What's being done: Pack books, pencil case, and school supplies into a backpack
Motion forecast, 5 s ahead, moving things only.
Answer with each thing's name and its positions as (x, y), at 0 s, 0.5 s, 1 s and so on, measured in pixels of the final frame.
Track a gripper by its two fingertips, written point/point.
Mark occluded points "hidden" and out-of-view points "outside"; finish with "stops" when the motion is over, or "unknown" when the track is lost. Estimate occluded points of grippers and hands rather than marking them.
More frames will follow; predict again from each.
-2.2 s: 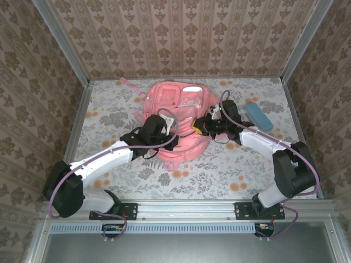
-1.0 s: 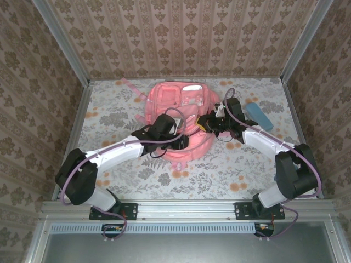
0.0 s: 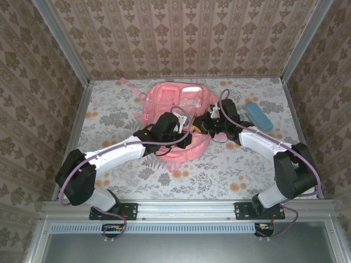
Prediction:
pink backpack: (179, 121) (179, 122) (180, 122) (181, 122) (184, 122) (184, 122) (184, 122) (166, 120) (162, 121) stops
light blue pencil case: (259, 117) (259, 117) (259, 117) (259, 117) (259, 117) (259, 117) (259, 117) (259, 117) (259, 117) (259, 117) (241, 121)
robot's left gripper: (193, 137)/(193, 137) (176, 145)/(176, 145) (172, 144)/(172, 144) (188, 141)/(188, 141) (170, 142)/(170, 142) (154, 135)/(154, 135) (150, 123)/(150, 123) (122, 130)/(133, 127) (118, 126)/(136, 123) (123, 126)/(142, 124) (128, 124)/(147, 123)
robot's right gripper: (191, 124)/(192, 125) (193, 127)/(194, 128) (195, 121)/(200, 128) (188, 126)/(193, 133) (194, 122)/(195, 124) (195, 120)/(196, 121) (192, 116)/(193, 118) (182, 117)/(190, 125) (235, 101)/(251, 110) (250, 105)/(267, 112) (231, 121)/(247, 128)

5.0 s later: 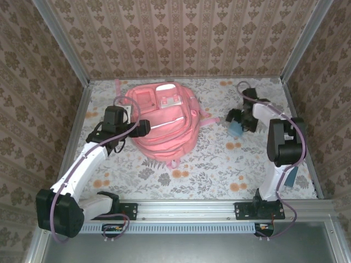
pink backpack: (162, 121) (162, 121) (162, 121) (162, 121) (162, 120) (163, 120) (170, 123) stops
light blue pencil case: (241, 121) (233, 124) (232, 125) (234, 125) (234, 124) (229, 123) (206, 124) (194, 125) (183, 130) (184, 127) (181, 123)
robot's left gripper: (128, 124)/(147, 123) (134, 120)/(153, 120) (148, 121)/(165, 126) (161, 124)/(173, 132) (167, 127)/(173, 134) (171, 121)/(171, 121) (174, 104)/(174, 104) (177, 101)/(177, 101) (177, 101)/(177, 101) (179, 99)/(179, 99) (180, 101)/(180, 101)
robot's right gripper: (230, 122)/(247, 128) (224, 124)/(241, 130) (224, 132)/(237, 136) (229, 129)/(239, 133) (228, 129)/(238, 133) (224, 129)/(235, 132) (198, 130)/(208, 132) (187, 133)/(196, 136) (185, 127)/(198, 132) (193, 141)/(199, 143) (190, 132)/(195, 134)

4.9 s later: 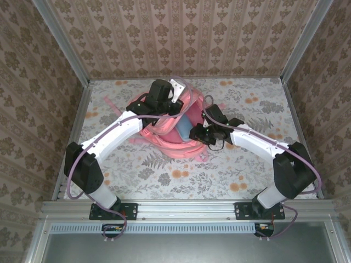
pink backpack: (171, 121) (172, 120) (172, 119) (175, 117) (176, 116) (176, 116) (177, 116) (179, 115) (183, 115) stops
light blue pencil case: (182, 124) (176, 117) hidden hidden hidden hidden hidden hidden hidden hidden hidden
robot's left gripper: (180, 100)/(180, 100) (182, 101)/(182, 101) (183, 99)/(183, 99) (187, 92)/(198, 95) (151, 124)/(160, 119) (150, 125)/(157, 120) (156, 121)/(158, 120) (161, 117)/(161, 117) (166, 120)/(166, 119) (169, 120)/(169, 120) (170, 120)/(170, 119)
robot's right gripper: (191, 136)/(196, 138) (183, 125)/(187, 127) (187, 118)/(190, 120) (212, 121)/(223, 128) (202, 130)/(217, 135) (195, 133)/(210, 137) (190, 133)/(206, 136) (173, 142)/(185, 141) (173, 136)/(180, 136) (177, 136)/(184, 136) (182, 133)/(186, 134)

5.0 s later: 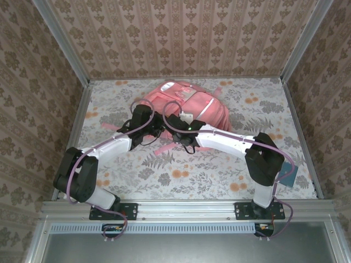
pink backpack: (185, 115) (185, 115) (180, 115) (178, 114) (176, 114) stops
robot's left gripper: (170, 120)/(170, 119) (170, 120)/(170, 120) (161, 118)/(161, 117) (156, 118)/(157, 116) (152, 127)/(158, 119) (172, 140)/(176, 135) (176, 138)/(177, 135) (175, 135)/(175, 134) (174, 133)/(174, 132) stops
robot's right gripper: (181, 133)/(186, 134) (189, 137)/(191, 137) (209, 137)/(217, 137) (193, 141)/(202, 138) (185, 136)/(199, 134) (188, 135)/(204, 134) (189, 135)/(203, 135) (188, 141)/(196, 139) (184, 140)/(190, 138) (183, 141)/(188, 139) (187, 139)/(188, 139)

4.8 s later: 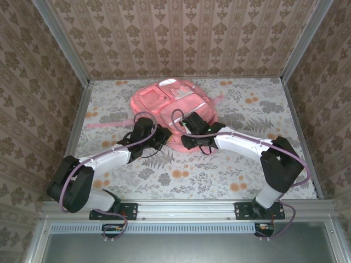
pink backpack: (175, 115) (173, 114) (171, 115) (169, 116) (168, 117) (166, 118) (165, 118) (165, 119) (165, 120) (167, 122) (169, 123)
robot's left gripper: (172, 132)/(172, 132) (168, 131)/(168, 131) (156, 131)/(157, 130) (138, 135)/(143, 125) (142, 140)/(145, 131) (149, 138)/(151, 133) (150, 136)/(150, 135) (147, 136)/(148, 136) (143, 137)/(144, 136) (145, 137)/(145, 137) (142, 140)/(150, 132)
robot's right gripper: (186, 140)/(189, 138) (191, 138)/(192, 137) (194, 134)/(194, 134) (173, 141)/(173, 141) (159, 142)/(159, 142) (159, 142)/(159, 142) (170, 143)/(171, 143) (192, 133)/(193, 133) (195, 123)/(195, 123) (199, 122)/(199, 122) (199, 119)/(212, 118)

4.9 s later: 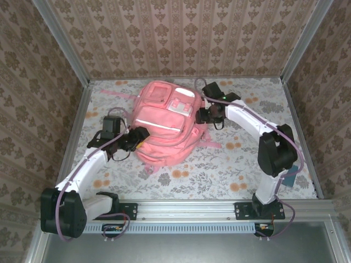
pink backpack: (169, 123) (168, 123) (168, 123) (167, 123) (167, 124) (169, 124) (176, 124) (180, 125) (182, 125) stops
robot's left gripper: (143, 140)/(149, 133) (135, 132)/(144, 124) (130, 130)/(141, 121) (135, 127)/(145, 118) (136, 126)/(146, 117) (138, 125)/(146, 117) (144, 122)/(146, 120) (148, 121)/(148, 120) (150, 120)/(150, 119) (150, 120)/(152, 118) (151, 127)/(160, 122)
robot's right gripper: (200, 120)/(210, 119) (184, 121)/(197, 121) (173, 125)/(186, 124) (174, 135)/(185, 132) (180, 140)/(184, 138) (184, 138)/(185, 137) (184, 149)/(184, 149) (186, 148)/(186, 148) (180, 149)/(181, 149) (171, 151)/(178, 148) (190, 134)/(201, 138)

